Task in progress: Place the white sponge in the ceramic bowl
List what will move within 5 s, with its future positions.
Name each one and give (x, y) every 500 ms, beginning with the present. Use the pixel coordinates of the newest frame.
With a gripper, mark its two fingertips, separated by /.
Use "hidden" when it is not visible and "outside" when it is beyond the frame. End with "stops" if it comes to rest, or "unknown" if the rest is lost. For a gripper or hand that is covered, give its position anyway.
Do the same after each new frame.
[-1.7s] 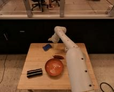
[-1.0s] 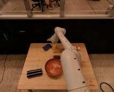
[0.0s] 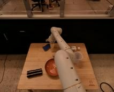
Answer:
robot's right gripper: (50, 49)/(46, 42) (50, 49)/(46, 42) (50, 50)/(45, 43) (50, 50)/(45, 43) (50, 49)/(45, 43) (48, 48)/(46, 45) (50, 49)/(45, 42) (50, 49)/(45, 42) (50, 49)/(45, 42) (48, 48)/(46, 44) (47, 46)/(47, 46)

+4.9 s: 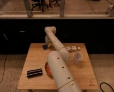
robot's right gripper: (47, 46)/(47, 46) (47, 47)/(47, 46) (48, 48)/(48, 47) (49, 49)/(47, 47) (51, 50)/(46, 43) (50, 50)/(45, 43) (50, 50)/(45, 42) (49, 49)/(46, 42) (48, 50)/(47, 42) (49, 50)/(48, 42) (48, 49)/(49, 41)

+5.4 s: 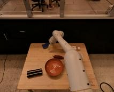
robot's right gripper: (48, 49)/(48, 41) (47, 49)/(49, 41) (47, 49)/(49, 41) (47, 49)/(49, 41) (47, 49)/(49, 41) (47, 48)/(48, 43) (47, 46)/(47, 45) (48, 46)/(48, 45) (48, 46)/(48, 45) (48, 46)/(48, 45) (49, 46)/(49, 45)

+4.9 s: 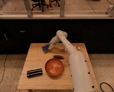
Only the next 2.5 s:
blue sponge: (46, 48) (47, 48) (47, 47) (46, 45) stops
robot's right gripper: (49, 46)/(49, 45) (50, 46)/(50, 46) (50, 45)/(50, 44) (49, 43)/(49, 43) stops

